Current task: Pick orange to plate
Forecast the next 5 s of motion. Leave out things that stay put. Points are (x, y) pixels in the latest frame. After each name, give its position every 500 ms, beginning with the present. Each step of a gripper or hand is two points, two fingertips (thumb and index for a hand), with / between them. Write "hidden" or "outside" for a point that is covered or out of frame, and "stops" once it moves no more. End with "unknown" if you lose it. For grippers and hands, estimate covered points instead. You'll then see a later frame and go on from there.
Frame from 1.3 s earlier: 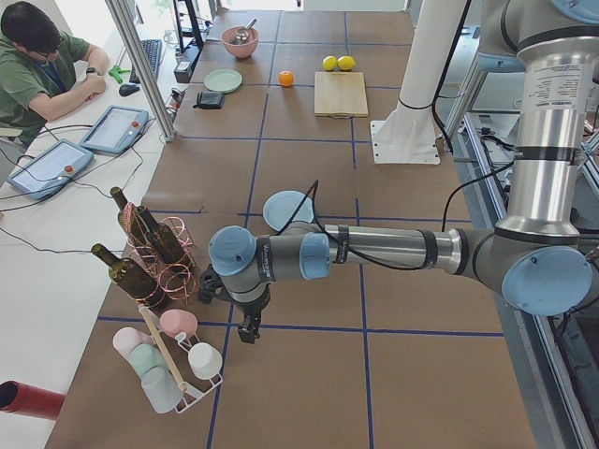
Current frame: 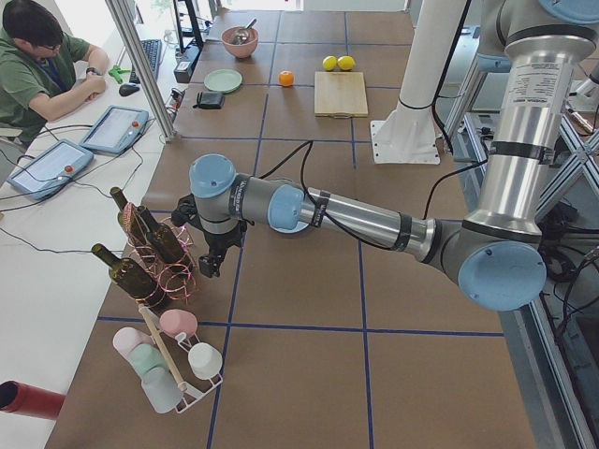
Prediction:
light blue plate: (288, 211) (288, 211) (288, 211) (288, 211) (288, 211) (288, 211) (288, 211) (287, 209) (277, 191) (267, 173) (265, 154)
hand on the right: (86, 80)/(90, 94) (86, 80)/(90, 94) (86, 80)/(90, 94) (85, 79)/(88, 93) (81, 77)/(79, 86) (78, 76)/(73, 82) (77, 76)/(72, 82) (77, 76)/(71, 81) outside outside outside
robot's left gripper: (217, 273)/(237, 247) (233, 256)/(244, 230) (256, 237)/(258, 214) (277, 238)/(275, 217) (285, 240)/(283, 222) (286, 240)/(284, 225) (287, 238)/(286, 228) (288, 235)/(287, 229) (287, 226)/(287, 225) (272, 209)/(272, 208) (273, 165)/(273, 164)
robot's right gripper: (286, 1)/outside (283, 5)/outside (283, 8)/(281, 2) (282, 9)/(280, 3) (282, 9)/(280, 2) (282, 8)/(280, 2) (282, 8)/(280, 2) (282, 8)/(280, 2) (282, 7)/(280, 1) (281, 7)/(280, 1) (281, 13)/(281, 7)

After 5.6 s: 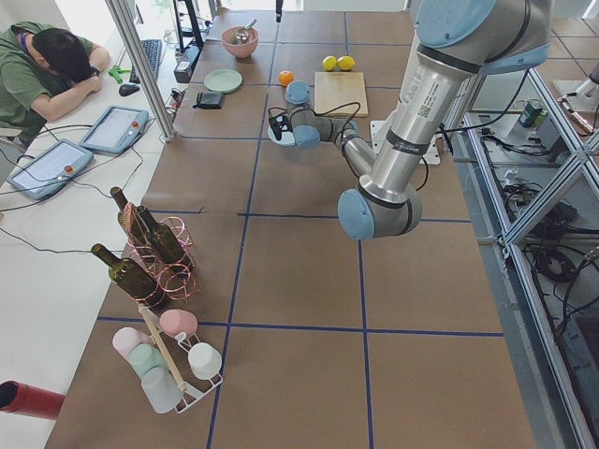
robot's left gripper: (297, 144)/(297, 143) (301, 147)/(301, 146) (301, 149)/(300, 148) (292, 152)/(287, 136) (282, 153)/(276, 133) (279, 158)/(272, 137) (275, 159)/(269, 139) (274, 159)/(268, 138) (274, 159)/(267, 138) (272, 160)/(266, 139) (268, 168)/(264, 147)
robot's right gripper: (279, 22)/(280, 16) (278, 29)/(279, 24) (279, 33)/(280, 27) (281, 47)/(282, 39) (282, 61)/(282, 52) (281, 73)/(281, 63) (283, 79)/(282, 69) (286, 83)/(285, 73) (287, 85)/(286, 75) (285, 85)/(284, 76) (280, 83)/(279, 75)

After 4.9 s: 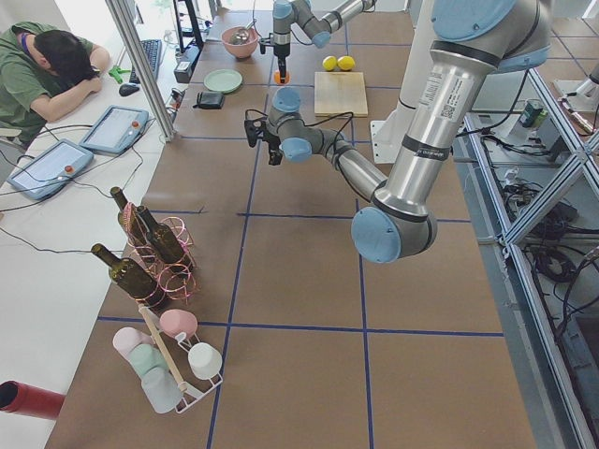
orange: (282, 77) (285, 89) (288, 102) (290, 116) (291, 132) stops
robot's left gripper: (270, 164)/(265, 142) (255, 185)/(254, 162) (240, 213)/(248, 191) (241, 242)/(255, 221) (244, 259)/(257, 237) (247, 266)/(260, 243) (249, 278)/(262, 253) (253, 302)/(265, 273) (256, 315)/(266, 283) (259, 321)/(267, 288) (260, 323)/(267, 289)
robot's right gripper: (282, 83)/(281, 75) (278, 89)/(279, 81) (284, 102)/(284, 94) (291, 124)/(290, 115) (291, 138)/(290, 128) (292, 136)/(291, 124) (284, 103)/(285, 91) (278, 65)/(277, 54) (275, 38)/(273, 29) (279, 20)/(276, 12) (284, 6)/outside

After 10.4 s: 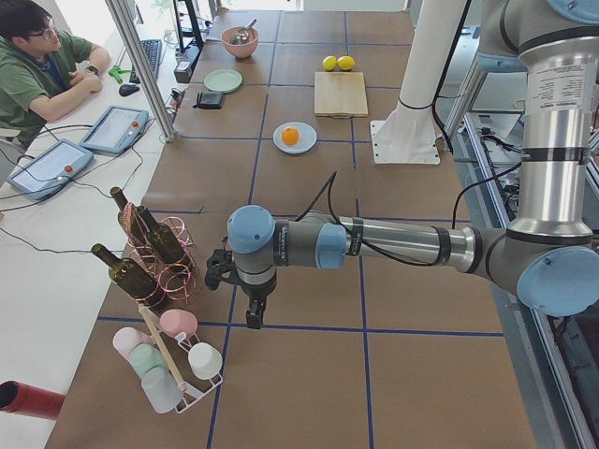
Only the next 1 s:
hand on the left: (88, 73)/(95, 75) (99, 69)/(109, 72) (112, 68)/(123, 72)

